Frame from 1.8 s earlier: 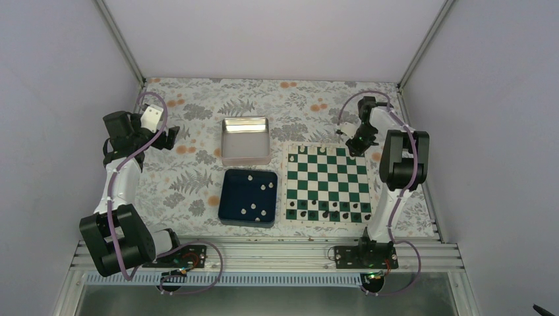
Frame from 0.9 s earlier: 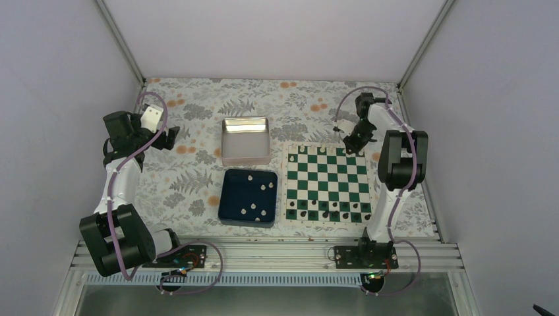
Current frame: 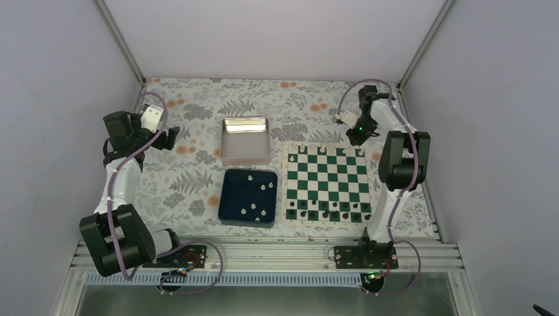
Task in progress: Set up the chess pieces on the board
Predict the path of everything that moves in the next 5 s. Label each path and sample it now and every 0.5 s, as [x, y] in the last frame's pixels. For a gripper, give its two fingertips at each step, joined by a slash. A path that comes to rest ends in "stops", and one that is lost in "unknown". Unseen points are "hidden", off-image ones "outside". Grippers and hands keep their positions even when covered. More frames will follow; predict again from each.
robot's right gripper: [353, 144]/[354, 143] [352, 148]/[353, 147] [353, 147]/[354, 147] [356, 149]/[357, 148] [356, 150]/[356, 149] [359, 144]/[360, 143] [342, 143]/[343, 142] [340, 150]/[340, 149] stops

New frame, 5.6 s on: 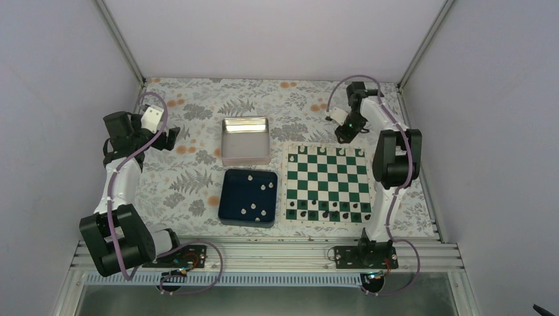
robot's right gripper: [340, 142]/[345, 137] [289, 142]/[293, 129] [259, 185]/[258, 171] [256, 211]/[253, 197] [256, 209]/[254, 198] [254, 206]/[254, 204] [258, 183]/[258, 182] [298, 153]/[298, 153] [302, 159]/[303, 158] stops

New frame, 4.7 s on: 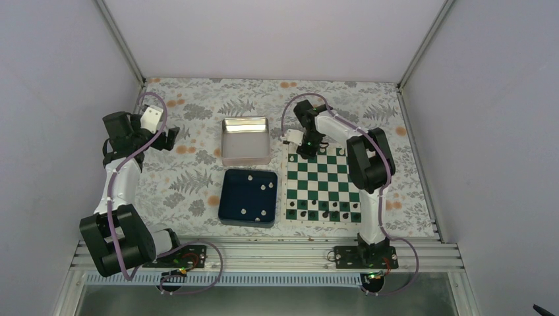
robot's right gripper: [305, 157]/[306, 156] [305, 157]/[305, 156] [303, 160]/[306, 155] [291, 147]/[294, 138] [252, 183]/[252, 172] [263, 189]/[262, 179] [264, 191]/[264, 182] [264, 183]/[264, 181] [313, 142]/[313, 141] [314, 158]/[314, 157] [314, 159]/[314, 157]

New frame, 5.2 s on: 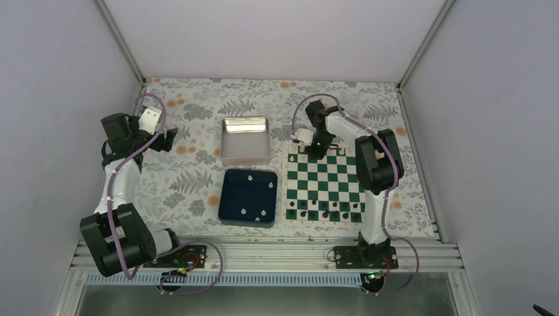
robot's right gripper: [313, 159]/[315, 156] [294, 152]/[297, 144] [266, 186]/[267, 176] [269, 189]/[270, 179] [273, 191]/[273, 182] [271, 185]/[271, 184] [291, 151]/[292, 150] [321, 158]/[322, 157] [324, 159]/[324, 158] [323, 160]/[325, 157] [314, 149]/[317, 143]

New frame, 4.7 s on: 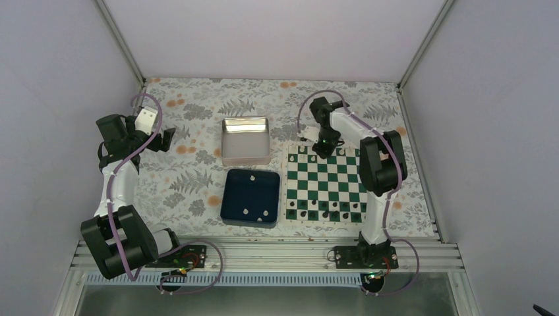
robot's right gripper: [323, 157]/[326, 153] [280, 163]/[282, 153] [257, 191]/[255, 177] [262, 196]/[253, 183] [262, 186]/[250, 180] [261, 184]/[251, 180] [254, 179]/[250, 178] [253, 180]/[253, 179] [237, 172]/[237, 172] [258, 190]/[249, 184] [260, 182]/[250, 178]

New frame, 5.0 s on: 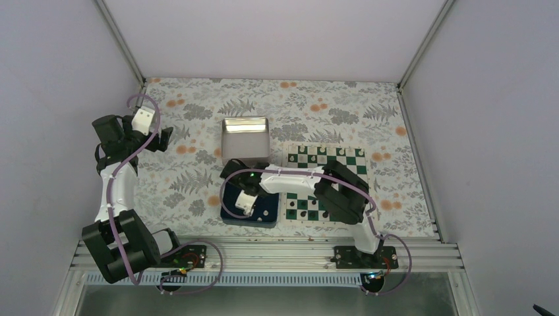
robot's right gripper: [260, 182]/[250, 178] [261, 178]/[253, 175] [258, 174]/[255, 173] [251, 171]/[249, 170] [254, 159]/[253, 158] [299, 148]/[299, 147] [327, 157]/[327, 156] [336, 156]/[336, 155] [335, 158]/[335, 157] stops

